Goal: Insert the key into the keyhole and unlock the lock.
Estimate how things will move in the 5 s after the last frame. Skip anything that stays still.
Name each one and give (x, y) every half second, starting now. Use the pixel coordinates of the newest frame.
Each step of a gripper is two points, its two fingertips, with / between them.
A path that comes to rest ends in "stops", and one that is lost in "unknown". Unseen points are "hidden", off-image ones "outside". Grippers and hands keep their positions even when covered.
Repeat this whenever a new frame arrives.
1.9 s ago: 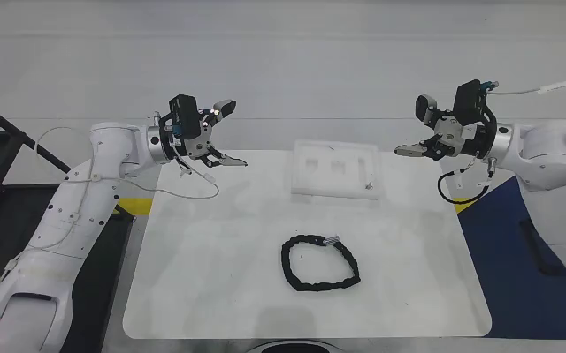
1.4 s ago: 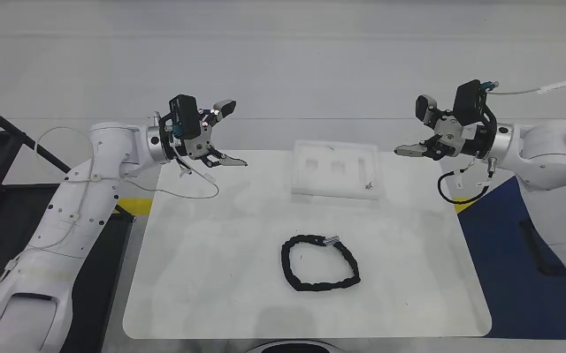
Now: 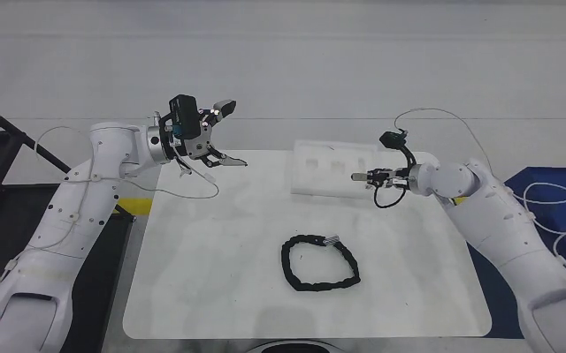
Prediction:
robot's right gripper: (351, 177)/(379, 178) (348, 175)/(378, 180) (349, 174)/(379, 180) (346, 180)/(378, 183) (350, 181)/(376, 184) (356, 183)/(373, 184) (358, 186)/(373, 186) (358, 187)/(372, 187) (361, 187)/(370, 188) (366, 186)/(367, 186) (366, 186)/(367, 187)

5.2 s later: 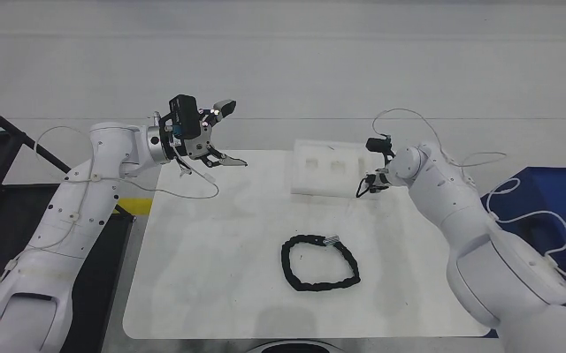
small silver key: (370, 186) (371, 183) (371, 181) (372, 184) (399, 188) (406, 184) stops
robot's left gripper: (233, 100)/(246, 165) (233, 100)/(246, 165) (233, 100)/(246, 165) (233, 100)/(246, 165) (233, 100)/(246, 165) (244, 111)/(255, 174) (287, 149)/(288, 203) (312, 177)/(306, 227) (312, 178)/(305, 228) (317, 187)/(317, 236) (324, 209)/(323, 257)
robot's right gripper: (366, 185)/(367, 185) (370, 181)/(371, 181) (371, 179)/(372, 179) (378, 181)/(378, 181) (416, 184)/(415, 184) stops

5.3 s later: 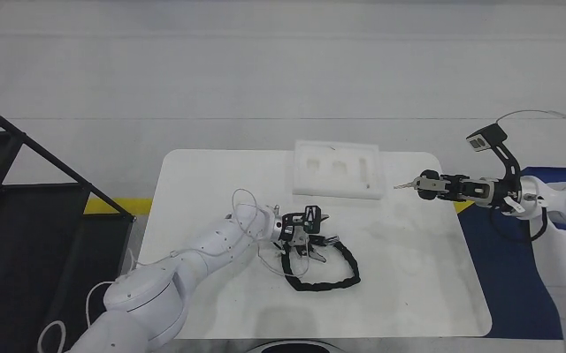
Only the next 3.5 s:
small silver key: (406, 185) (406, 185) (406, 185) (406, 186) (406, 187) (405, 191) (423, 189) (437, 182)
black chain lock: (320, 263) (320, 263) (320, 263) (320, 262) (322, 254) (331, 237) (351, 212) (360, 206)
robot's left gripper: (326, 215)/(324, 262) (331, 220)/(329, 257) (331, 227)/(330, 251) (332, 236)/(332, 238) (339, 222)/(339, 224) (353, 208)/(353, 209) (373, 188)/(373, 190) (383, 173)/(383, 175)
robot's right gripper: (416, 183)/(416, 183) (416, 183)/(416, 183) (416, 183)/(416, 183) (416, 183)/(416, 183) (416, 183)/(416, 183) (415, 183)/(414, 183) (436, 180)/(436, 180) (453, 172)/(453, 172)

